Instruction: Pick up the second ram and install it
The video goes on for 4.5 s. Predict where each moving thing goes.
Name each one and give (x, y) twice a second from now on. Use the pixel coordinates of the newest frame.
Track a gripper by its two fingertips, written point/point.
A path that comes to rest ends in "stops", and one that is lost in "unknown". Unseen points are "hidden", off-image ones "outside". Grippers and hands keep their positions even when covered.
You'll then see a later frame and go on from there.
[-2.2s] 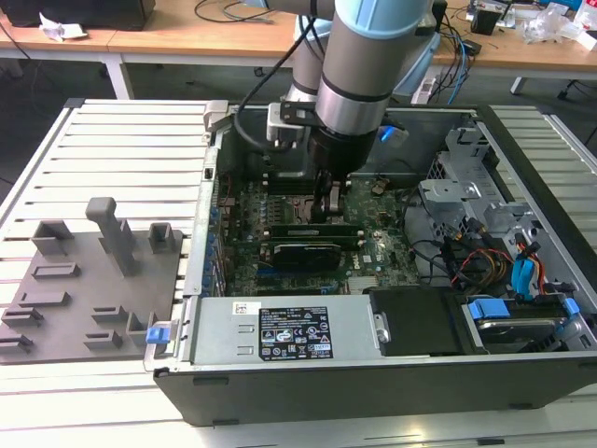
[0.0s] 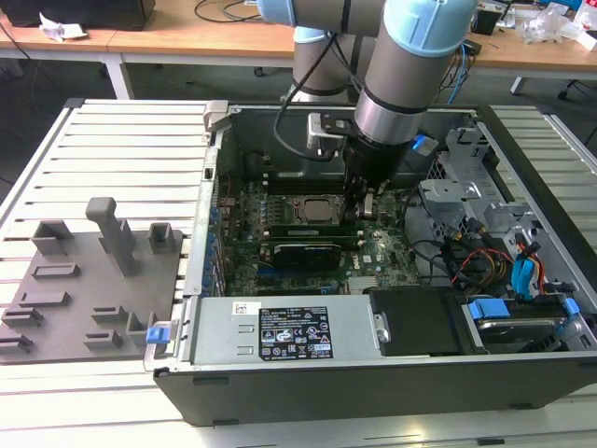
black robot gripper: (347, 225)/(347, 221) (345, 223)/(345, 220) (335, 223)/(335, 219) (319, 223)/(319, 220) (300, 224)/(300, 220) (292, 227)/(292, 223) (295, 228)/(295, 224) (311, 226)/(311, 222) (315, 214)/(315, 210) (317, 206)/(317, 203)

